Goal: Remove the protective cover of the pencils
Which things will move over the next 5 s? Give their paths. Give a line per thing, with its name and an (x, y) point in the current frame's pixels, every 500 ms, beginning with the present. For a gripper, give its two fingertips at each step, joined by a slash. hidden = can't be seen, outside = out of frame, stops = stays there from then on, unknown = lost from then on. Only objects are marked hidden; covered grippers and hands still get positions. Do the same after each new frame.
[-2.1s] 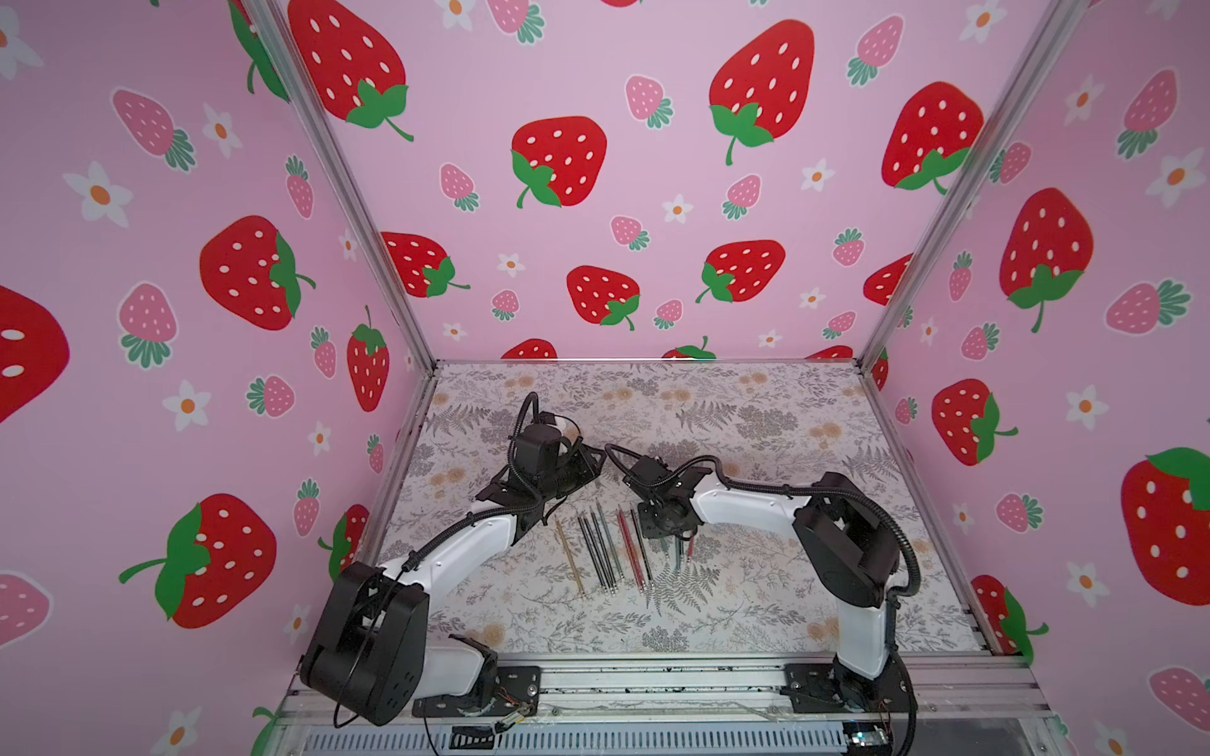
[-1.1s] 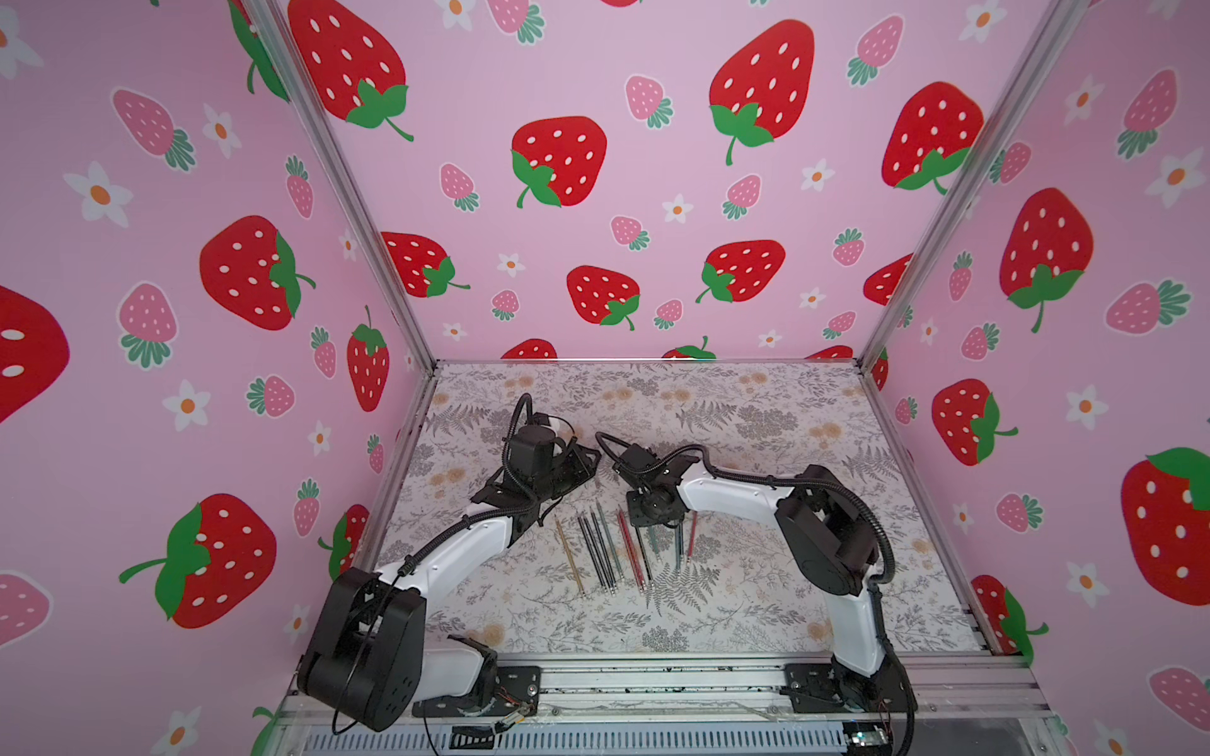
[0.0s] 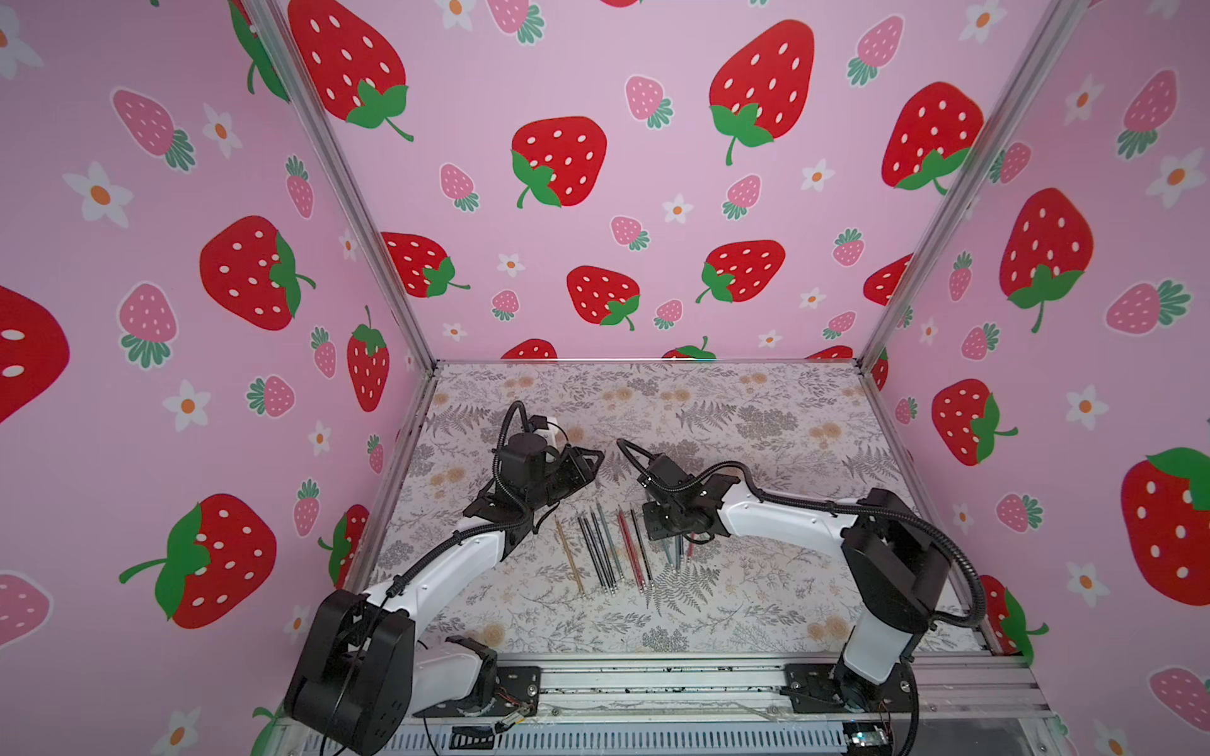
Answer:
robot's left gripper: (592, 459)/(601, 454) (617, 479)/(630, 471) (630, 477)/(639, 472) (634, 475)/(637, 474) (636, 473)/(638, 471) (636, 472)/(638, 470) (631, 470)/(634, 468) (619, 446)/(621, 443) (625, 438)/(627, 436) (627, 444)/(630, 443) (627, 453)/(631, 451)

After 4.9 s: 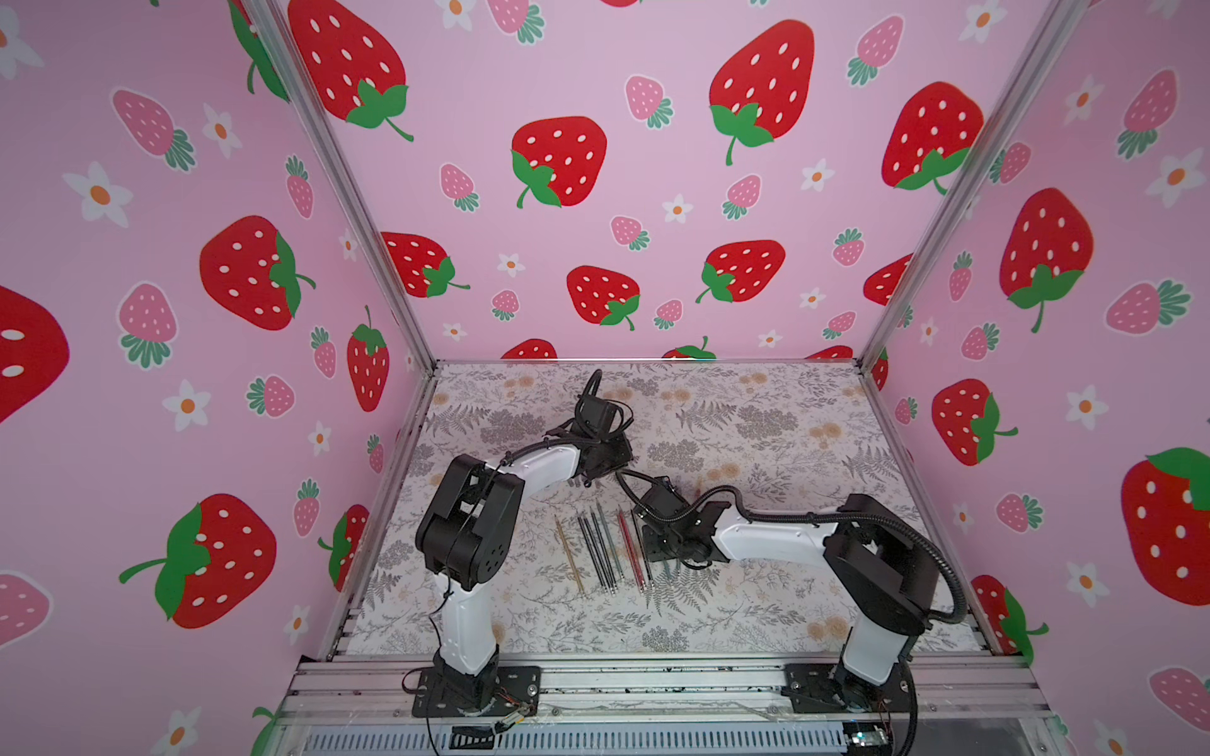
robot's left gripper: (626, 454)/(629, 453) (627, 458)/(630, 457) (626, 461)/(629, 460) (623, 465)/(631, 462) (621, 451)/(631, 447) (615, 450)/(626, 446) (615, 453)/(624, 449) (613, 451)/(622, 448) (578, 463)/(589, 456) (566, 462)/(579, 453) (592, 475)/(603, 466)
robot's right gripper: (654, 543)/(658, 542) (647, 542)/(657, 541) (660, 520)/(673, 519) (677, 526)/(689, 526) (680, 532)/(686, 531) (677, 530)/(680, 530) (671, 531)/(677, 530) (667, 530)/(678, 530) (661, 524)/(671, 523) (663, 524)/(666, 524) (656, 510)/(658, 509)

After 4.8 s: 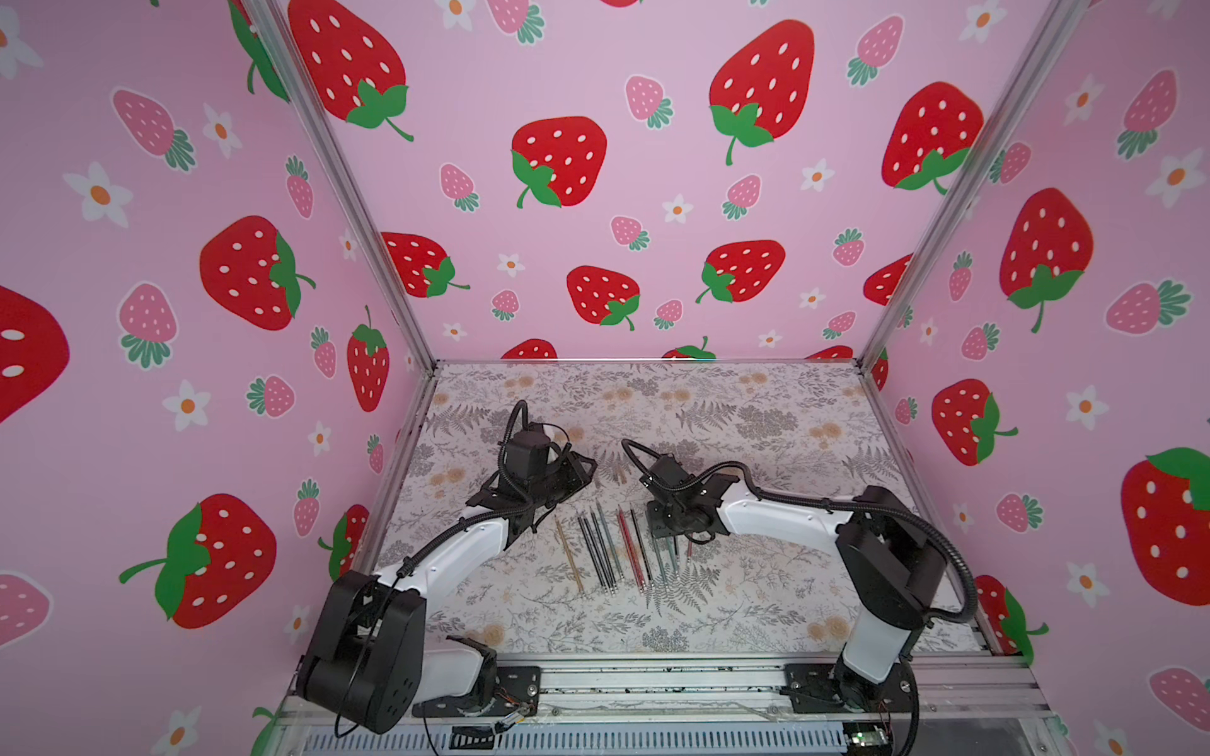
green pencil: (654, 541) (655, 541) (656, 541) (656, 541) (638, 562) (614, 592) (601, 618) (597, 630) stops
robot's left gripper: (582, 470)/(595, 461) (612, 481)/(625, 472) (630, 480)/(642, 473) (642, 473)/(644, 472) (630, 443)/(632, 441) (636, 446)/(638, 445) (640, 460)/(643, 459) (634, 461)/(647, 455) (579, 451)/(595, 441) (503, 478)/(520, 462) (504, 486)/(520, 470)
robot's right gripper: (660, 521)/(662, 520) (655, 513)/(657, 512) (648, 515)/(650, 515) (647, 514)/(649, 513) (657, 527)/(658, 527) (659, 527)/(663, 526) (679, 522)/(684, 522) (666, 524)/(675, 522) (592, 582)/(605, 569) (582, 624)/(592, 608) (585, 642)/(594, 627)

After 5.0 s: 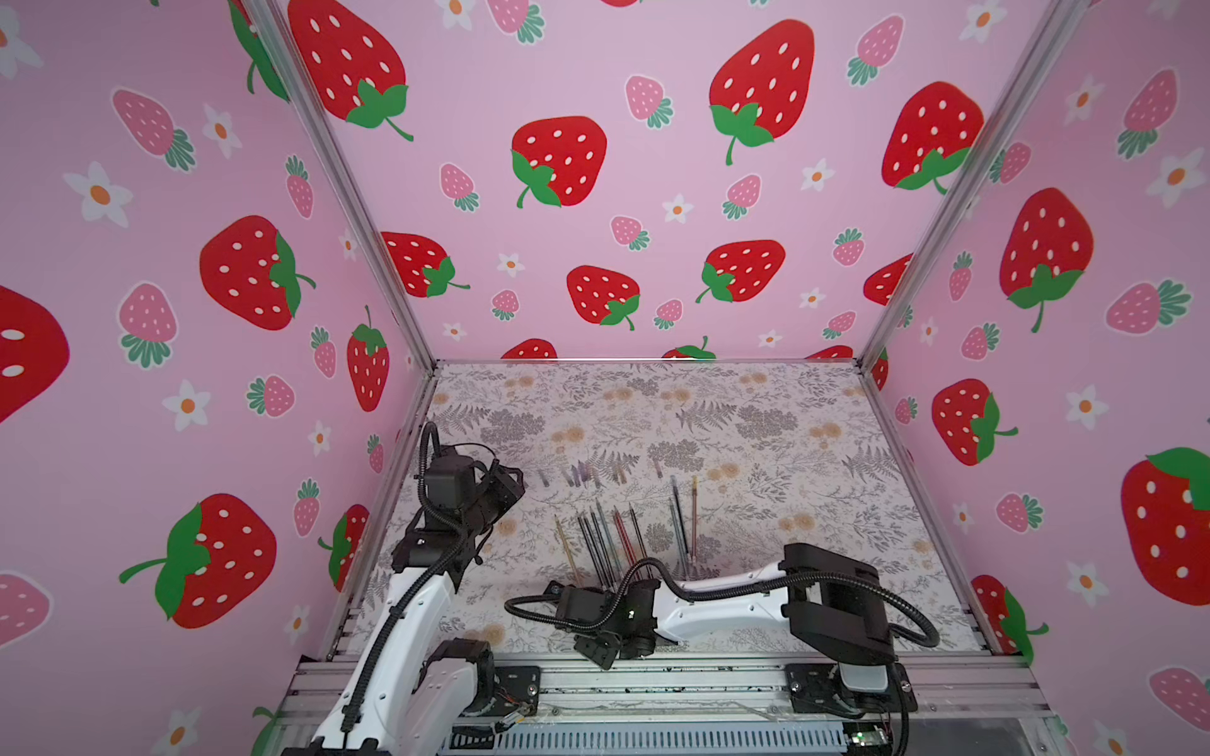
robot's right gripper: (585, 642)/(594, 627) (589, 629)/(590, 627) (614, 570)/(615, 569) (623, 553)/(632, 547) (591, 626)/(603, 607) (590, 626)/(596, 615) (594, 621)/(595, 619) (600, 589)/(601, 588) (673, 530)/(683, 526) stops

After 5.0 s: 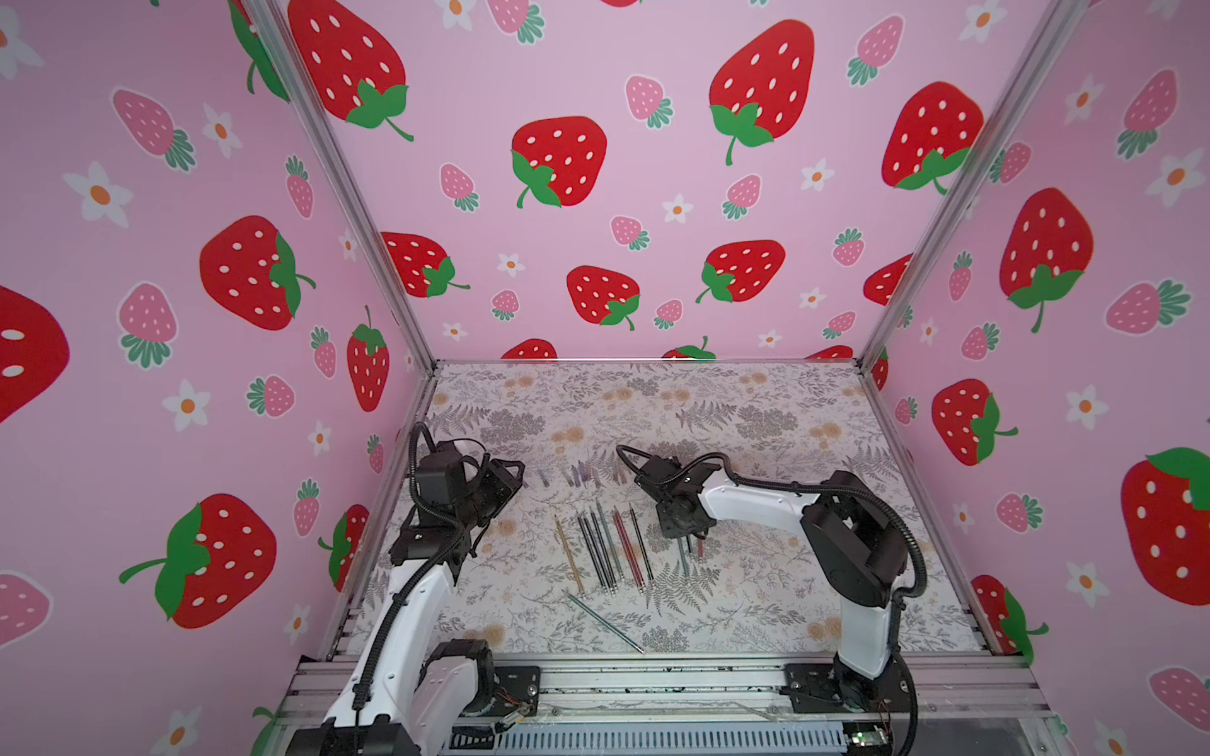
dark blue pencil: (681, 516) (681, 516) (683, 514) (669, 514) (667, 514) (666, 519) (661, 524) (655, 534) stops
robot's left gripper: (509, 478)/(521, 463) (515, 477)/(526, 463) (599, 481)/(615, 472) (636, 473)/(652, 466) (654, 472)/(658, 470) (658, 471)/(661, 470) (651, 468)/(654, 466) (625, 451)/(628, 449) (635, 452)/(638, 450) stops
robot's right gripper: (680, 523)/(688, 521) (678, 518)/(681, 518) (680, 514)/(682, 514) (665, 515)/(667, 515) (661, 515)/(663, 515) (657, 519)/(670, 516) (657, 520)/(660, 520) (658, 543)/(661, 542) (650, 542)/(656, 541) (650, 539)/(667, 536) (686, 510)/(710, 509)

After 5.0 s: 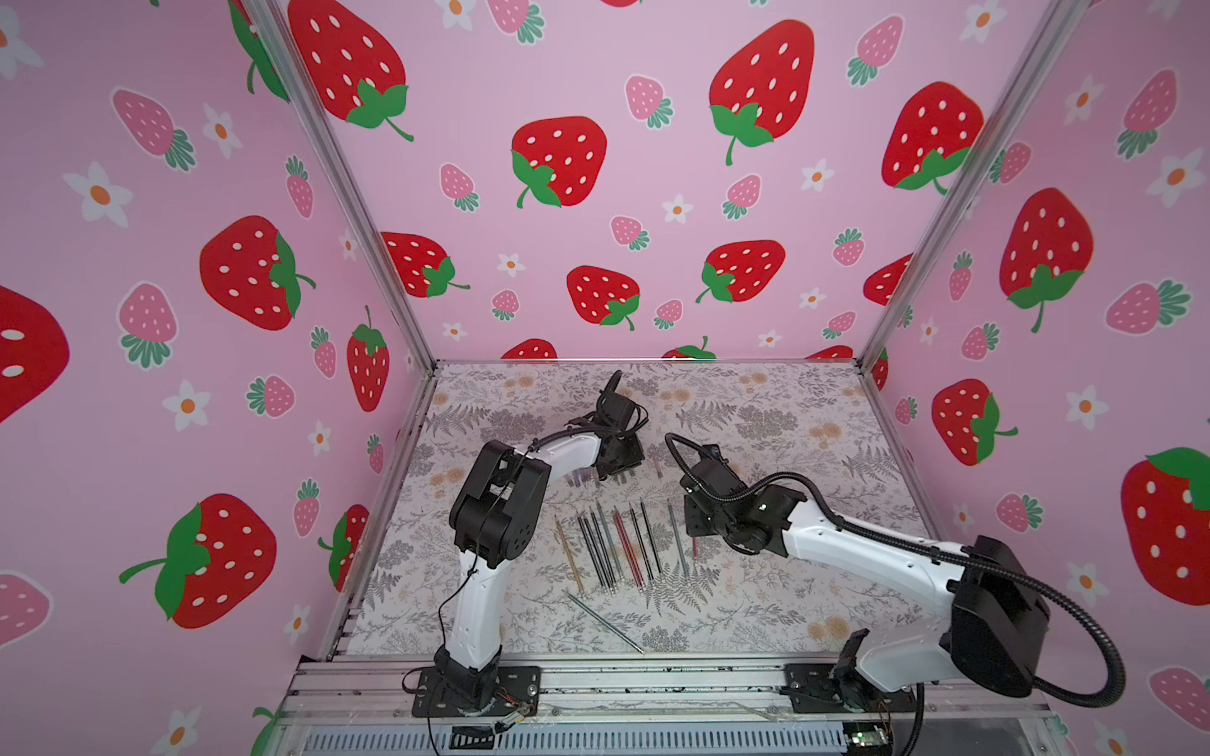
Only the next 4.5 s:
red pencil: (694, 518) (693, 518) (692, 518) (691, 516) (688, 514) (681, 514) (671, 514) (668, 515) (667, 517) (660, 527)
robot's left gripper: (630, 459)/(640, 455) (626, 449)/(639, 444) (614, 450)/(628, 444) (594, 453)/(609, 445) (600, 450)/(615, 443) (624, 462)/(637, 456) (635, 474)/(652, 466) (652, 465)/(658, 462) (653, 465)/(655, 464) (623, 449)/(631, 445)
robot's right gripper: (686, 511)/(710, 509) (691, 533)/(713, 532) (686, 530)/(702, 530) (691, 528)/(693, 528) (691, 521)/(693, 520) (679, 518)/(682, 518) (672, 516)/(673, 516) (663, 519)/(665, 519) (667, 518)/(677, 515) (659, 528)/(670, 525)

